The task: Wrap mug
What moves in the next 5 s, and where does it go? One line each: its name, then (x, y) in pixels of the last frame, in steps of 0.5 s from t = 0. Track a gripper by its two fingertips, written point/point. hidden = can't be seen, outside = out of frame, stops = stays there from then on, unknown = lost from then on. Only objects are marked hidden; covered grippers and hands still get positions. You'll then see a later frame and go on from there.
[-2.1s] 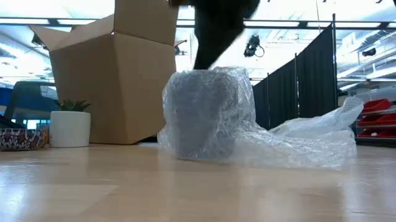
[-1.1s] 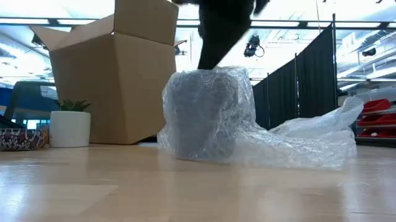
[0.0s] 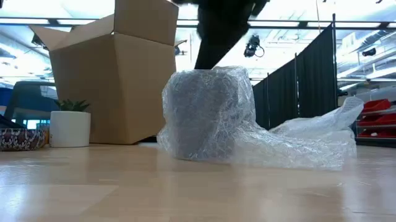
right gripper: (194, 76)/(199, 76) (191, 71)/(195, 71) (193, 84)/(198, 85) (191, 74)/(196, 74) (201, 95)/(206, 96) (197, 52)/(202, 54) (195, 43)/(200, 44) (195, 59)/(200, 61) (195, 69)/(200, 70) (197, 68)/(202, 69) (207, 90)/(212, 91)

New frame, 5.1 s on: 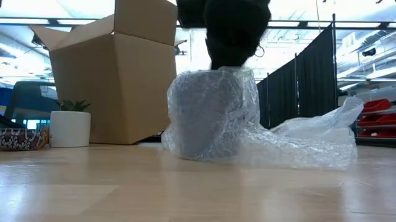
dark mug: (208, 116) (209, 116) (220, 116) stops
clear bubble wrap sheet: (254, 124) (255, 124) (262, 123) stops
right gripper: (209, 94)/(213, 95) (197, 107)/(202, 108) (200, 74)/(205, 75) (201, 76)/(205, 76) (202, 77)/(206, 78) (211, 92)/(216, 93) (214, 93)/(219, 94) (236, 61)/(242, 63) (261, 60)/(265, 61) (259, 63)/(263, 64) (257, 65)/(260, 66)

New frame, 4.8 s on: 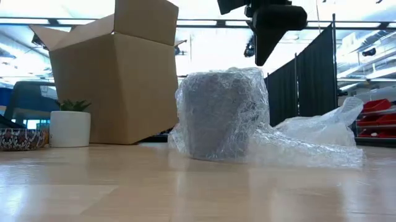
right gripper: (257, 65)/(261, 65) (256, 65)/(260, 66) (253, 65)/(257, 66) (250, 65)/(253, 66) (246, 65)/(250, 66) (244, 65)/(248, 66) (241, 65)/(245, 66) (235, 65)/(239, 65) (266, 105)/(272, 107) (287, 113)/(293, 115) (307, 125)/(313, 127)

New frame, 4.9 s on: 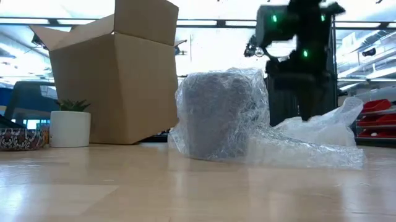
clear bubble wrap sheet: (259, 123) (259, 123) (259, 123) (259, 119) (259, 115) (256, 107) (252, 103) (252, 102) (253, 101) (254, 105) (250, 112)
left gripper: outside outside outside outside outside outside outside (208, 64)/(215, 57) (210, 66)/(216, 60) (205, 76)/(211, 70) (205, 78)/(211, 73)
right gripper: (303, 120)/(309, 121) (321, 147)/(330, 147) (308, 142)/(327, 139) (277, 108)/(291, 107) (246, 74)/(255, 74) (224, 42)/(229, 44) (219, 38)/(224, 41) (219, 35)/(223, 39) (213, 30)/(218, 34) (216, 56)/(220, 60) (209, 73)/(215, 75)

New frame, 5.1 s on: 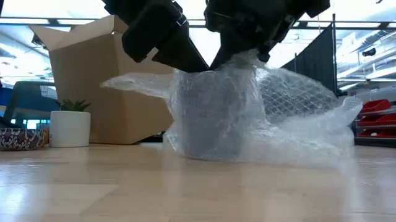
dark mug: (213, 116) (225, 116) (234, 115) (234, 116) (237, 116) (240, 116) (244, 116) (247, 116) (258, 117) (263, 117) (262, 117)
clear bubble wrap sheet: (249, 113) (262, 112) (272, 111) (271, 113) (276, 111) (278, 110) (281, 109) (284, 112) (289, 112) (292, 112) (292, 113)
left gripper: (205, 78)/(212, 73) (164, 82)/(170, 78) (141, 82)/(145, 79) (184, 73)/(188, 70) (210, 71)/(215, 67) (227, 65)/(232, 61) (236, 75)/(241, 71) (212, 54)/(217, 50) (158, 38)/(165, 35) (151, 42)/(160, 38) (183, 51)/(193, 47)
right gripper: (207, 75)/(213, 78) (217, 77)/(222, 79) (225, 81)/(231, 83) (227, 86)/(233, 88) (228, 75)/(234, 77) (238, 67)/(245, 71) (242, 50)/(249, 56) (244, 82)/(251, 83) (249, 73)/(255, 74) (250, 66)/(256, 66) (253, 78)/(259, 79)

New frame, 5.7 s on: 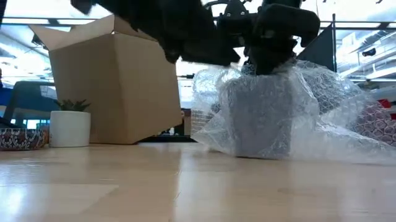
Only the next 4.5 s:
dark mug: (260, 117) (261, 117) (261, 117) (262, 114) (261, 116) (262, 116) (268, 116) (273, 116) (278, 117) (278, 117)
clear bubble wrap sheet: (293, 114) (293, 113) (293, 113) (294, 113) (294, 113) (296, 113) (304, 113) (312, 114) (318, 115) (317, 118)
left gripper: (228, 65)/(239, 59) (233, 72)/(245, 66) (238, 79)/(251, 73) (225, 61)/(234, 54) (212, 32)/(218, 21) (243, 76)/(251, 70) (244, 77)/(253, 72) (245, 79)/(254, 73) (241, 78)/(249, 72) (212, 63)/(218, 57)
right gripper: (257, 94)/(264, 96) (252, 80)/(257, 81) (246, 65)/(251, 67) (266, 92)/(273, 93) (263, 86)/(269, 87) (262, 77)/(267, 78) (259, 71)/(265, 72) (257, 65)/(262, 66) (257, 65)/(263, 66) (269, 86)/(275, 87)

